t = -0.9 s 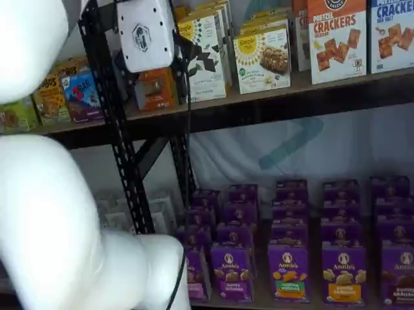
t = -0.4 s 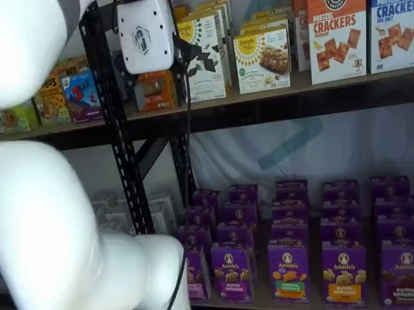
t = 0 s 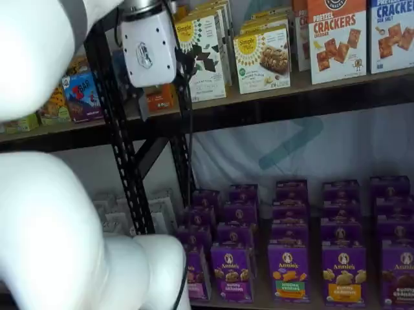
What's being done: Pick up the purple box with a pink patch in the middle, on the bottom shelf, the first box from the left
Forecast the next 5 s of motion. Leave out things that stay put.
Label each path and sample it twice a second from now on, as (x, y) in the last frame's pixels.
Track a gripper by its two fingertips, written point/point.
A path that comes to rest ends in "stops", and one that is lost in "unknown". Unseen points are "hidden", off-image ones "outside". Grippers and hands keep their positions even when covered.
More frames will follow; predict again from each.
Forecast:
gripper: (146, 114)/(182, 111) (150, 137)/(184, 135) (153, 157)/(185, 156) (156, 177)/(187, 177) (162, 201)/(190, 201) (163, 216)/(191, 215) (161, 220)/(187, 220) (155, 225)/(181, 226) (152, 234)/(177, 234) (150, 241)/(175, 242) (152, 247)/(177, 248)

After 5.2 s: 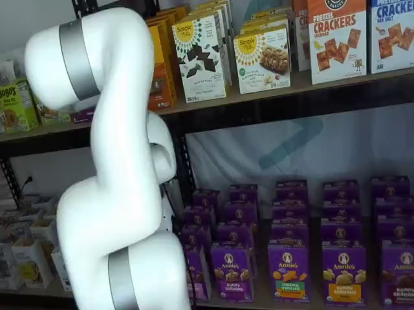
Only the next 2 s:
gripper: (154, 248)/(178, 248) (159, 253)/(183, 253) (167, 253)/(190, 254) (175, 248)/(198, 249) (180, 243)/(202, 244)

